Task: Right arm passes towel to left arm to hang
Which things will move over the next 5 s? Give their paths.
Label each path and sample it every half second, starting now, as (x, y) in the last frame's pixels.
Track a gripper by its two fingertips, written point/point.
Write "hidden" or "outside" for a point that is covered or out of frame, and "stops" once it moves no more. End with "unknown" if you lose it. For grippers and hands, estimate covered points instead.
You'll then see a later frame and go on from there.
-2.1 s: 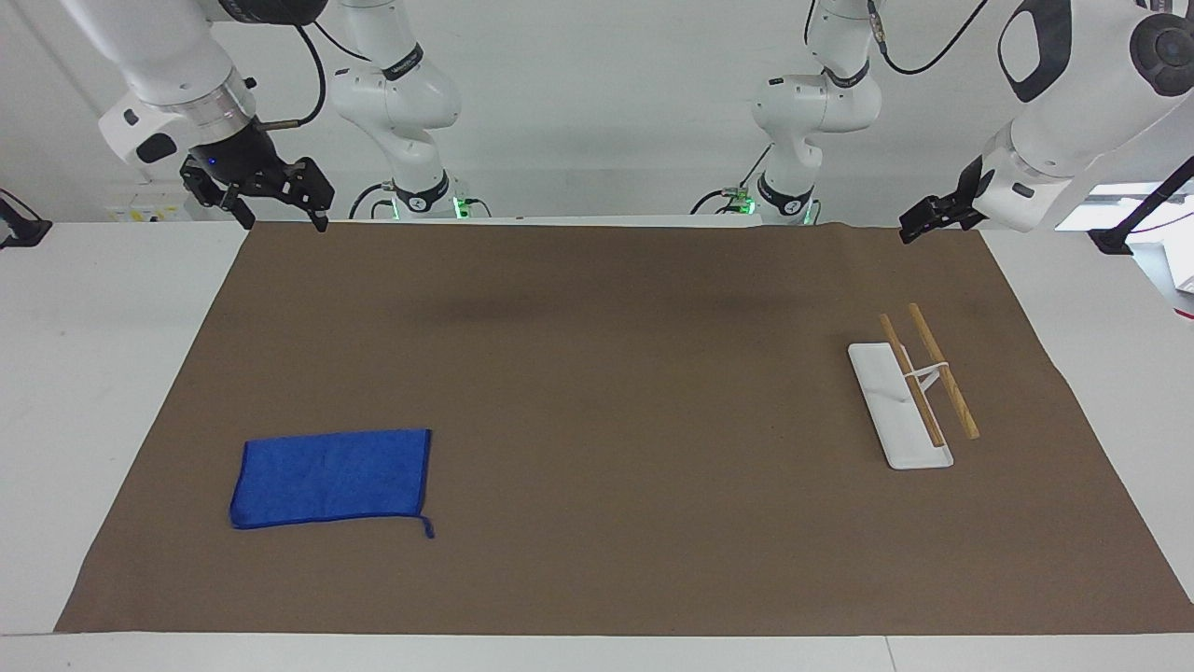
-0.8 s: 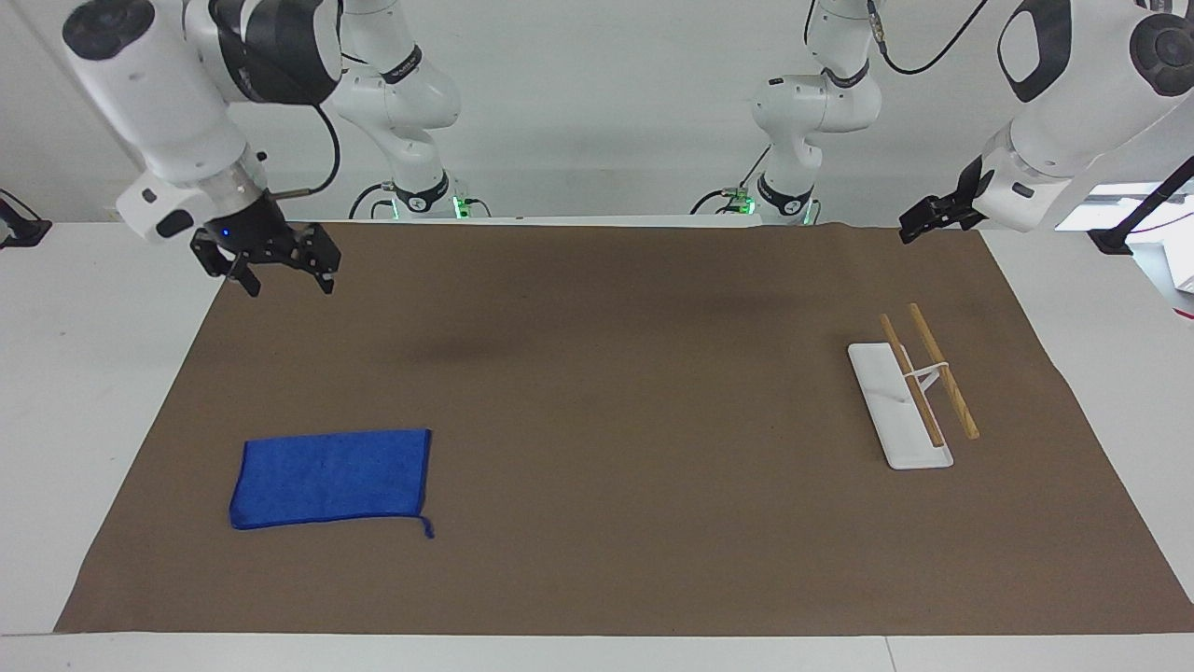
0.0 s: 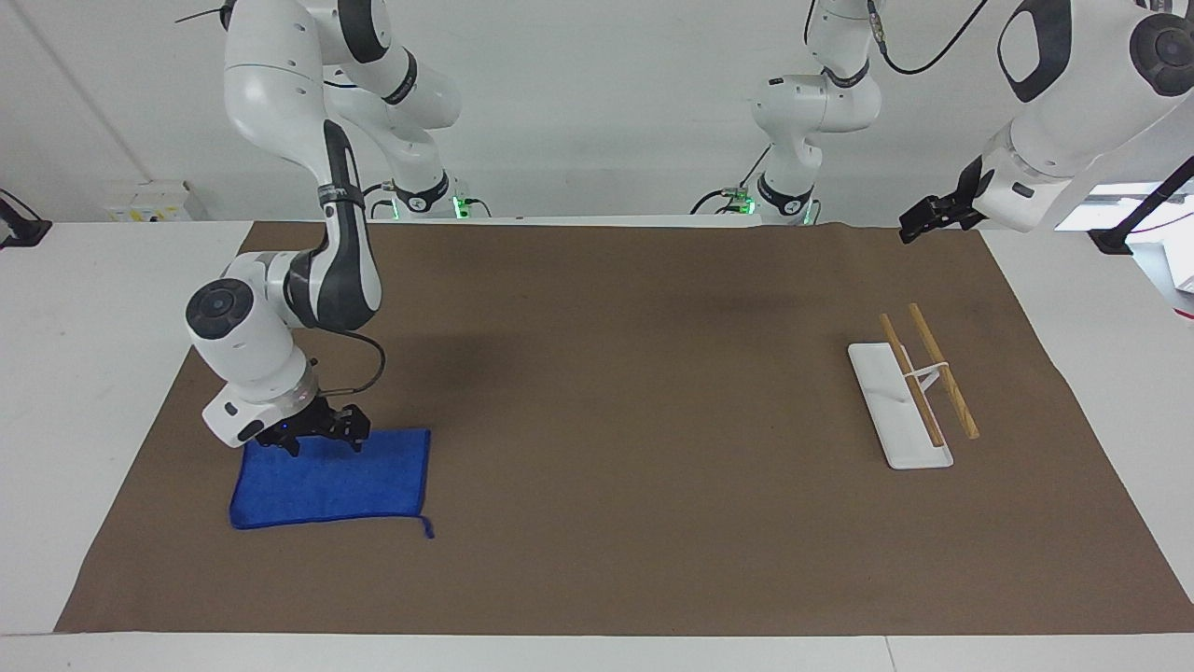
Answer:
blue towel: (332, 478) (332, 478) (332, 478) (332, 476) (332, 469) (370, 408) (473, 357) (593, 311) (622, 299) stops
robot's left gripper: (909, 237)/(964, 224) (909, 237)/(964, 224) (909, 237)/(964, 224) (909, 237)/(964, 224) (909, 237)/(964, 224) (909, 237)/(964, 224) (897, 267)/(956, 257) (775, 308)/(822, 295) (693, 295)/(720, 265) (687, 298)/(700, 273) (682, 292)/(686, 283)
robot's right gripper: (300, 450)/(357, 446) (289, 453)/(343, 448) (305, 461)/(357, 456) (312, 462)/(350, 458) (327, 457)/(334, 456) (354, 386)/(362, 384) (465, 329)/(471, 329) (587, 290)/(593, 292) (610, 281)/(615, 284) (626, 279)/(630, 282) (625, 279)/(629, 282)

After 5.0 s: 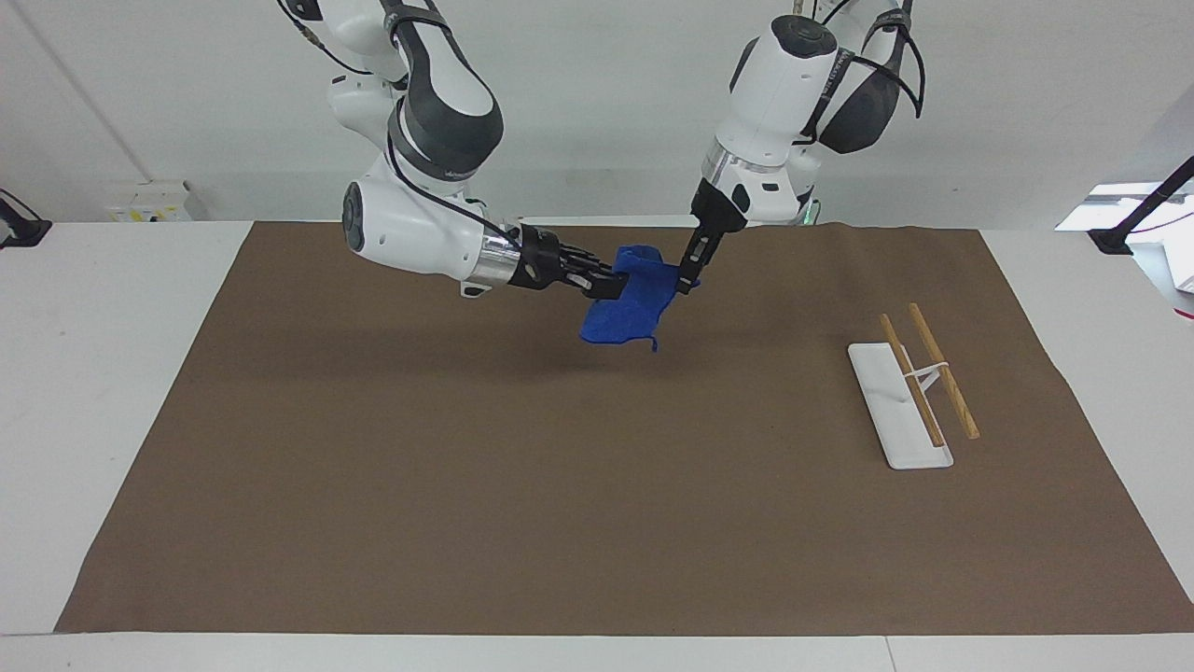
blue towel: (631, 297) (631, 299) (708, 321) (748, 331) (806, 349) (888, 370) (929, 379) (949, 395) (960, 399) (948, 406) (939, 412)
robot's left gripper: (682, 292)/(687, 283) (682, 287)/(683, 287) (721, 297)/(722, 296) (771, 307)/(772, 307) (839, 322)/(841, 322) (930, 338)/(931, 337) (999, 353)/(999, 352) (1051, 357)/(1051, 356) (1088, 361)/(1089, 360) (1033, 368)/(1034, 368) (1015, 371)/(1030, 358)
robot's right gripper: (625, 279)/(629, 282) (625, 278)/(629, 282) (578, 295)/(608, 303) (408, 353)/(463, 351) (289, 262)/(357, 266) (250, 220)/(322, 224) (248, 230)/(319, 233) (248, 227)/(320, 230) (248, 225)/(320, 228) (219, 221)/(289, 225) (220, 221)/(290, 225)

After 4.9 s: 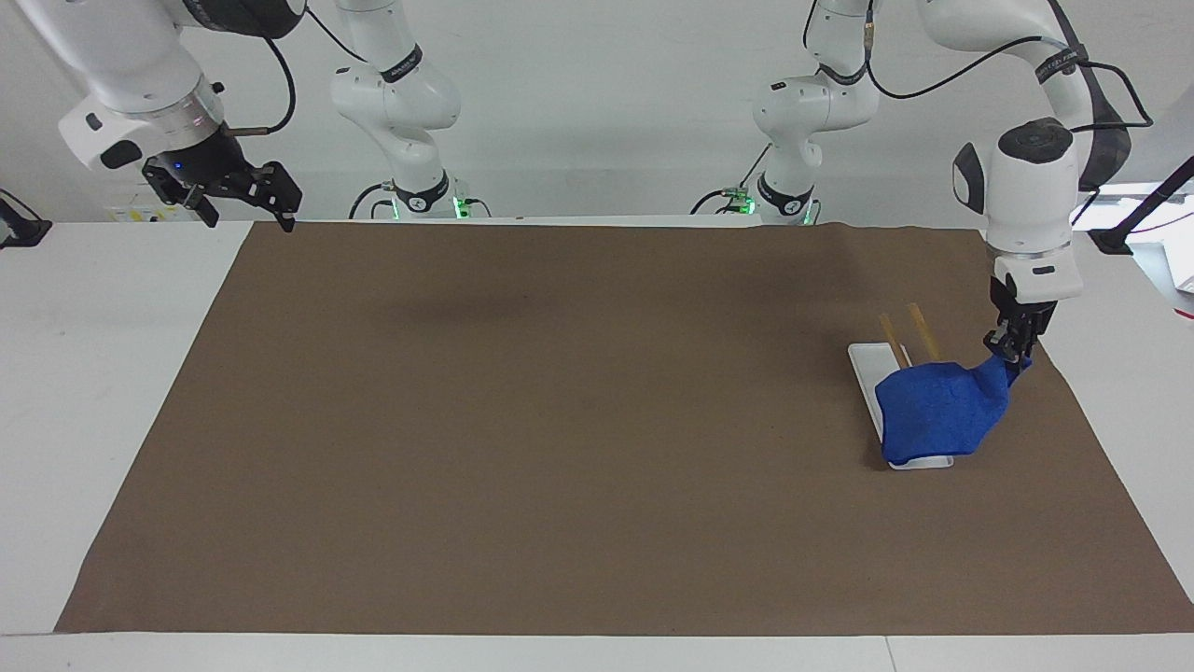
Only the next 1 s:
robot's left gripper: (1020, 368)/(1025, 363) (1033, 371)/(1066, 339) (996, 329)/(1036, 296)

